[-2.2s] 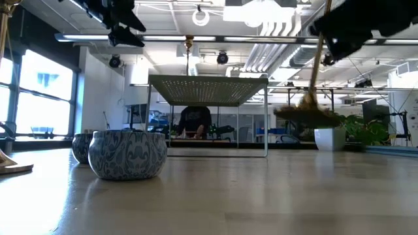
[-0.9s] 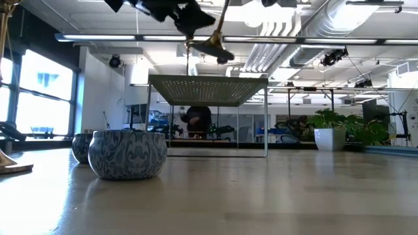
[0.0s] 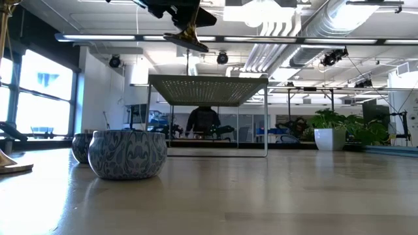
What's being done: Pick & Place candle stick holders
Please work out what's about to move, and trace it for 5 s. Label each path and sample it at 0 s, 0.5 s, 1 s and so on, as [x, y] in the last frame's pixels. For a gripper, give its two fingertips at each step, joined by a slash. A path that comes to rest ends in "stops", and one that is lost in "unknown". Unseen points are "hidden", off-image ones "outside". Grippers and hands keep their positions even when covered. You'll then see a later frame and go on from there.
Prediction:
brass candlestick holder: [193, 15] [193, 16] [193, 16] [193, 13] [194, 13] [192, 10] [185, 2] [174, 0] [188, 19] [189, 35] [187, 50]
robot's left gripper: [214, 23]/[198, 4] [212, 17]/outside [207, 7]/[203, 2] outside [206, 1]/[206, 1] [207, 3]/[206, 2] outside outside [194, 25]/[194, 24] [191, 44]/[191, 44] [189, 59]/[189, 58]

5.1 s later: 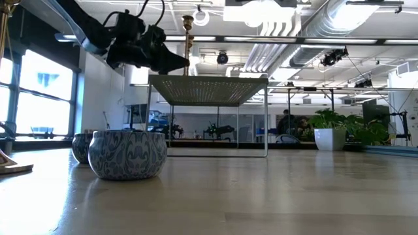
robot's left gripper: [190, 62]/[190, 62] [191, 70]/[191, 69] [191, 74]/[190, 72] [191, 73]/[190, 70] [190, 74]/[190, 71] [188, 71]/[188, 69] [182, 68]/[182, 63] [165, 43]/[162, 35] [154, 23]/[150, 13] [151, 39]/[148, 29] [150, 37]/[145, 24]

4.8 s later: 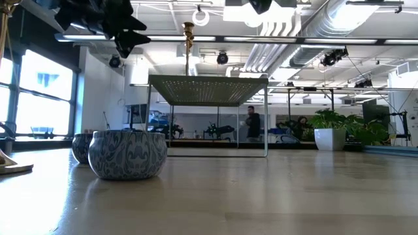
robot's left gripper: [150, 40]/[147, 28] [155, 46]/[151, 32] [158, 41]/[149, 20] [148, 22]/outside [134, 32]/[111, 8] [119, 49]/[74, 40] [123, 75]/[64, 77] [120, 102]/[61, 105] [126, 108]/[66, 113] [128, 107]/[69, 112] [129, 107]/[70, 111]
robot's right gripper: outside outside outside outside/[209, 4] outside/[215, 12] outside/[215, 10] stops

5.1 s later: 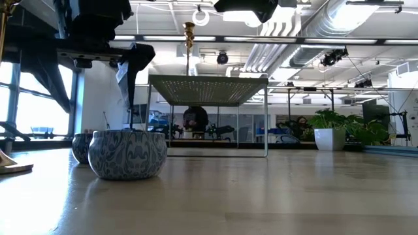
blue patterned ceramic bowl: [99, 149] [99, 149] [98, 149] [94, 149] [93, 149] [93, 149] [93, 149] [93, 149] [90, 149] [85, 149] [80, 148]
robot's left gripper: [129, 108]/[71, 111] [124, 128]/[65, 132] [122, 133]/[63, 138] [121, 139]/[63, 141] [121, 145]/[62, 145] [120, 145]/[60, 144] [121, 145]/[61, 144] [121, 146]/[62, 145] [118, 154]/[56, 153] [114, 154]/[60, 153] [107, 154]/[68, 153]

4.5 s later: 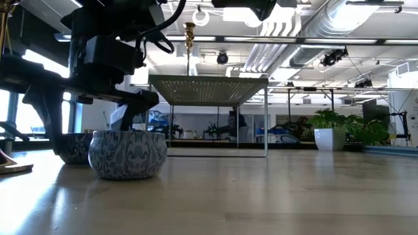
blue patterned ceramic bowl: [85, 149] [80, 148] [73, 148] [69, 148] [69, 148] [67, 148] [60, 148] [52, 148] [43, 148] [41, 148] [39, 148]
robot's left gripper: [114, 154]/[60, 153] [107, 154]/[68, 153] [93, 156]/[63, 154] [100, 156]/[66, 155] [99, 156]/[50, 153] [94, 157]/[46, 154] [88, 157]/[41, 154] [77, 156]/[30, 153] [71, 156]/[23, 152] stops

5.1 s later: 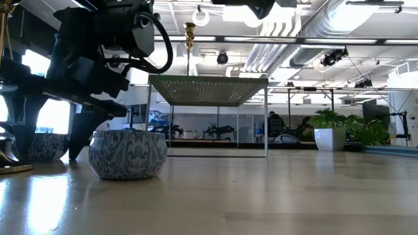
blue patterned ceramic bowl: [39, 148] [24, 148] stops
robot's left gripper: [70, 156]/[24, 152] [56, 156]/outside [60, 157]/outside [64, 157]/[3, 147] [63, 157]/[2, 146] [67, 157]/[5, 147] [75, 157]/[13, 149] [72, 154]/[5, 145] [68, 153]/[1, 140] [73, 141]/[11, 129] [57, 148]/outside

